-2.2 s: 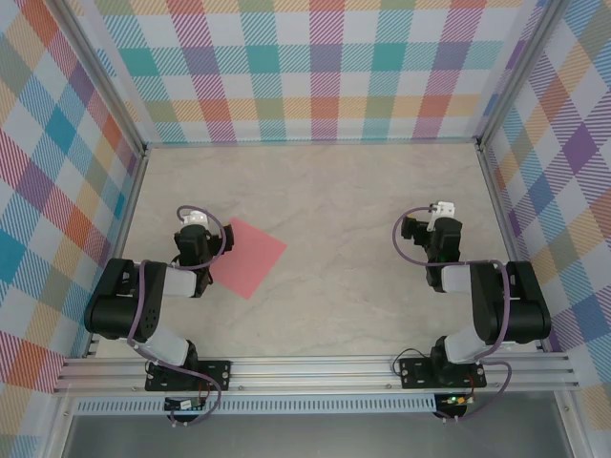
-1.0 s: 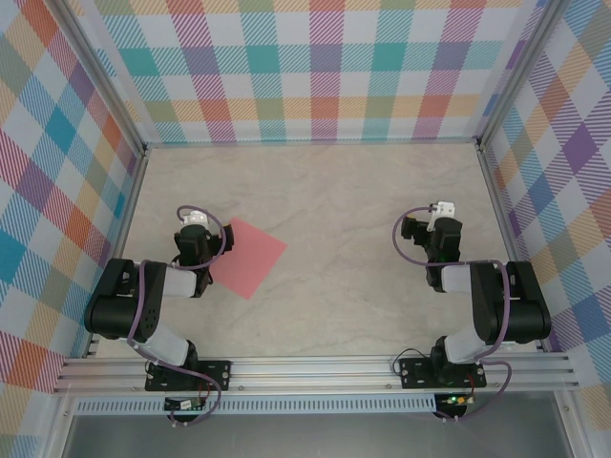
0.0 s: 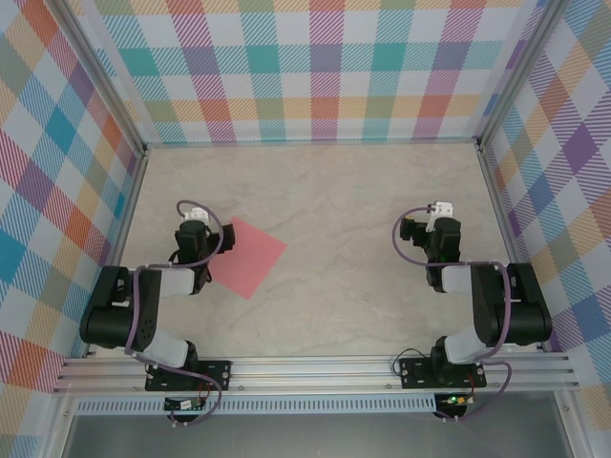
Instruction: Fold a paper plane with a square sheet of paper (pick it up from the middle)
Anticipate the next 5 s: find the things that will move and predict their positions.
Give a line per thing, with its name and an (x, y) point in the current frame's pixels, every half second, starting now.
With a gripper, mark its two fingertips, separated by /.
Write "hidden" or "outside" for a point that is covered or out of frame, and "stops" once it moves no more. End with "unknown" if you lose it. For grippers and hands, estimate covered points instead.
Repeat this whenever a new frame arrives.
pink paper sheet: (241, 257) (241, 257) (241, 257) (244, 257) (262, 258) (280, 260) (280, 260) (280, 260) (291, 259) (309, 257) (319, 256)
robot's left gripper: (192, 229)/(225, 226) (184, 209)/(217, 198) (210, 246)/(235, 228) (229, 269)/(254, 252) (247, 273)/(272, 255) (278, 278)/(302, 258) (220, 275)/(244, 252) (210, 284)/(237, 263) (213, 270)/(242, 251) (224, 268)/(254, 251) (226, 272)/(258, 260)
robot's right gripper: (409, 217)/(442, 220) (408, 190)/(438, 200) (380, 221)/(401, 237) (359, 241)/(378, 257) (359, 244)/(379, 260) (354, 252)/(376, 268) (306, 252)/(332, 264) (273, 253)/(299, 262) (281, 257)/(306, 266) (304, 256)/(328, 262) (315, 246)/(341, 251)

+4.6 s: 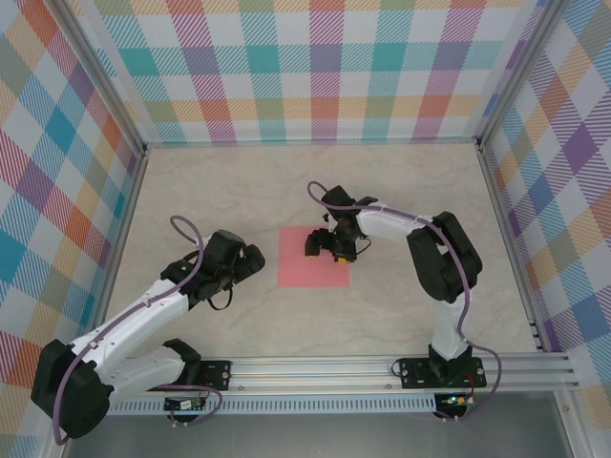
pink paper sheet: (313, 257) (320, 256) (327, 256) (331, 263) stops
robot's left gripper: (225, 274)/(255, 257) (225, 271)/(257, 260) (216, 270)/(248, 258) (226, 275)/(257, 264) (242, 272)/(273, 263) (243, 267)/(274, 258) (242, 267)/(273, 257) (238, 266)/(269, 255) (224, 260)/(256, 248) (231, 272)/(262, 260) (234, 270)/(264, 258)

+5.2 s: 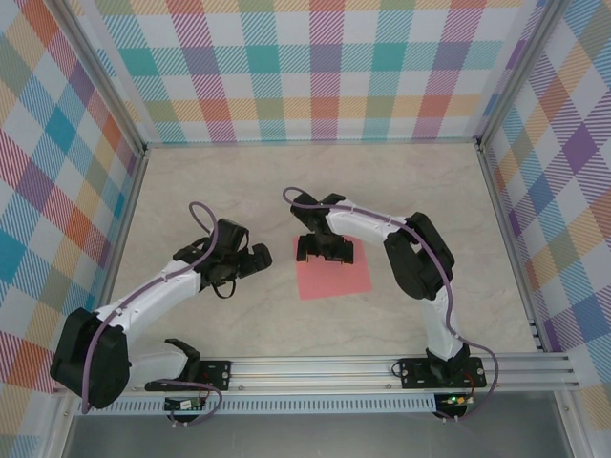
robot's right gripper: (308, 260)/(341, 262) (309, 258)/(341, 254) (312, 260)/(344, 257) (313, 260)/(344, 258) (315, 260)/(344, 258) (315, 260)/(343, 258) (313, 262)/(345, 260) (314, 263)/(343, 261) (315, 263)/(341, 261) (320, 262)/(334, 261) (313, 251)/(323, 253)

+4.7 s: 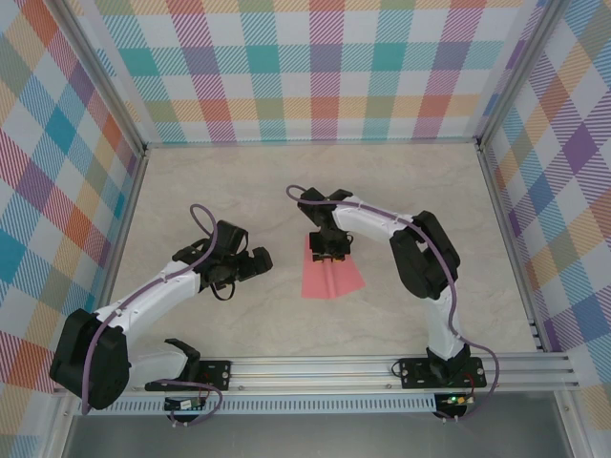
pink paper sheet: (330, 266) (314, 262) (302, 260) (309, 267) (306, 268) (305, 267) (311, 268) (308, 266) (308, 266) (307, 262) (300, 261)
robot's left gripper: (234, 275)/(264, 263) (234, 274)/(262, 260) (244, 266)/(268, 249) (257, 272)/(280, 254) (266, 266)/(289, 250) (271, 267)/(290, 252) (280, 270)/(298, 257) (286, 272)/(301, 262) (289, 271)/(301, 263) (285, 269)/(298, 261) (269, 269)/(284, 261)
robot's right gripper: (321, 260)/(332, 260) (301, 240)/(310, 244) (305, 258)/(316, 263) (312, 257)/(325, 263) (310, 258)/(323, 263) (308, 256)/(325, 261) (320, 259)/(336, 266) (314, 256)/(329, 265) (306, 264)/(323, 275) (307, 264)/(316, 269) (300, 265)/(309, 267)

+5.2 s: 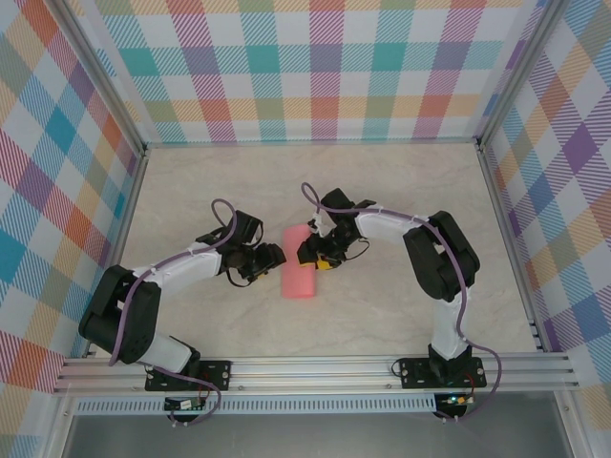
robot's left gripper: (267, 271)/(282, 262) (269, 270)/(284, 262) (271, 270)/(286, 262) (269, 268)/(283, 259) (289, 259)/(291, 258) (298, 262)/(298, 262) (296, 266)/(296, 266) (295, 267)/(295, 267) (285, 264)/(289, 261) (256, 258)/(263, 252) (257, 261)/(265, 256)
robot's right gripper: (300, 265)/(313, 267) (311, 261)/(329, 266) (311, 264)/(331, 269) (312, 268)/(336, 270) (312, 268)/(336, 270) (311, 268)/(335, 270) (306, 264)/(331, 268) (313, 259)/(327, 265) stops

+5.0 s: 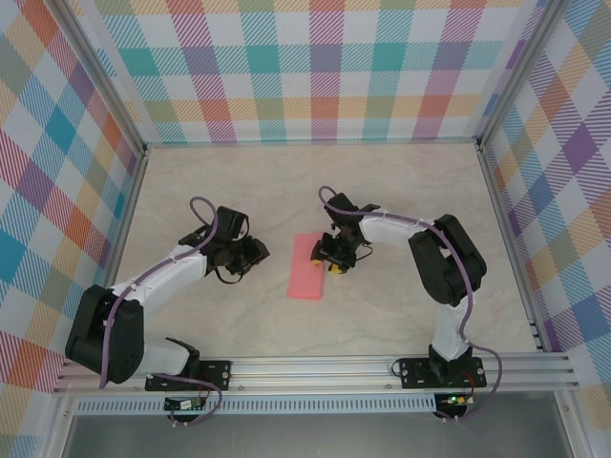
robot's left gripper: (257, 261)/(265, 255) (257, 262)/(265, 257) (258, 263)/(265, 257) (259, 264)/(266, 259) (261, 264)/(267, 259) (266, 263)/(270, 260) (271, 261)/(274, 259) (278, 258)/(278, 258) (295, 254)/(295, 254) (298, 258)/(298, 258) (298, 262)/(298, 262)

